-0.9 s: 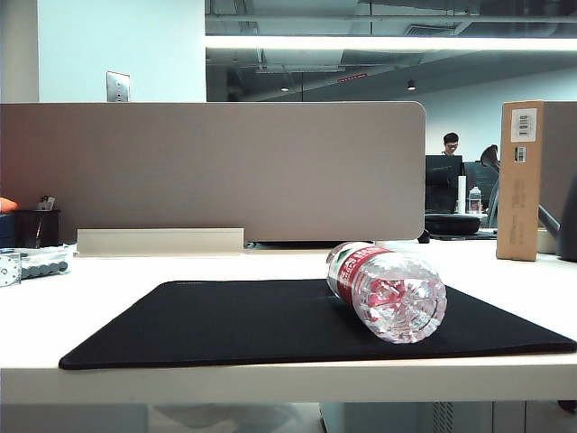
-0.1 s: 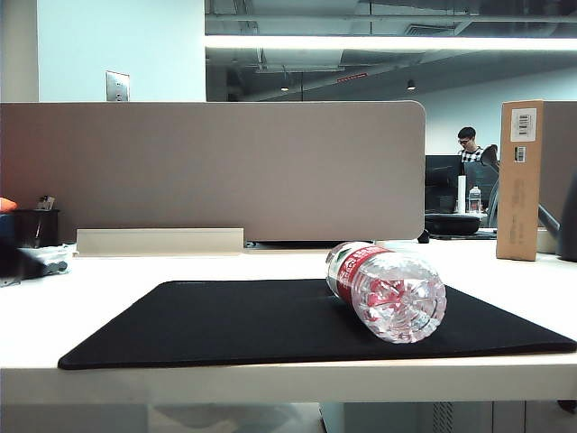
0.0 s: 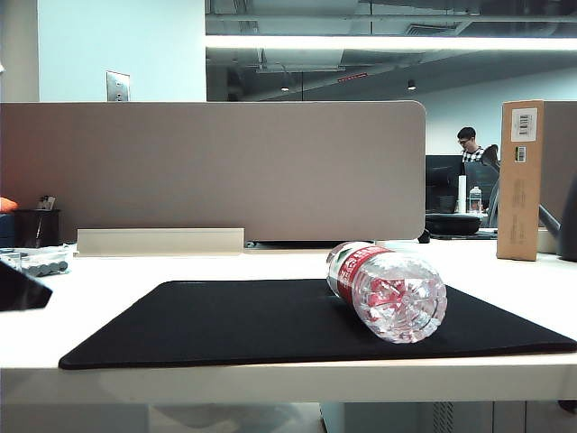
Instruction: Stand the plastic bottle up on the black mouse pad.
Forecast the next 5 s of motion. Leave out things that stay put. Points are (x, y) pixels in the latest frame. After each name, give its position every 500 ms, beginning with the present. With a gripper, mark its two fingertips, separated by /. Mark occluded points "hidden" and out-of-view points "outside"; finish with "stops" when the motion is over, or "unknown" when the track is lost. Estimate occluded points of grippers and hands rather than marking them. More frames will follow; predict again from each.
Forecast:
clear plastic water bottle with red label: (381, 289) (381, 289) (381, 289) (387, 289) (384, 273) (353, 188) (352, 180) (342, 191) (336, 195) (340, 195) (341, 195)
robot's left gripper: (77, 306)/(77, 306) (76, 247)/(76, 247) (67, 208)/(67, 208) (67, 207)/(67, 207) (67, 207)/(67, 207) (64, 195)/(64, 195) (64, 195)/(64, 195) (64, 195)/(64, 195) (64, 195)/(64, 195) (64, 196)/(64, 196) outside
robot's right gripper: outside (574, 8)/(575, 11) (345, 203)/(409, 244) (320, 275)/(392, 284) (345, 298)/(379, 302) (301, 156)/(329, 165) (325, 131)/(353, 136) (307, 169)/(335, 169) (284, 165)/(340, 165) (282, 94)/(345, 102) outside

